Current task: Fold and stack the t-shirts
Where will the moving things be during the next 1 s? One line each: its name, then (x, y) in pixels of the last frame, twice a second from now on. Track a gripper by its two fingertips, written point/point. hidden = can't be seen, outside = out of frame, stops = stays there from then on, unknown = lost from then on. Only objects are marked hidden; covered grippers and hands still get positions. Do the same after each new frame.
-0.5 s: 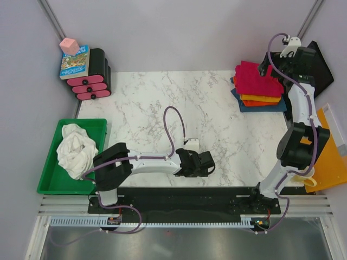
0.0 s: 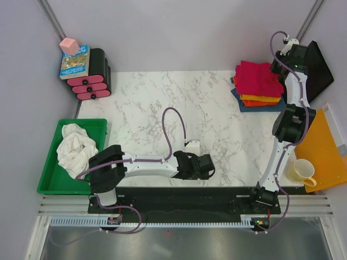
robot's right gripper: (270, 68)/(272, 68) (262, 86)/(271, 86) (264, 65)/(283, 64)

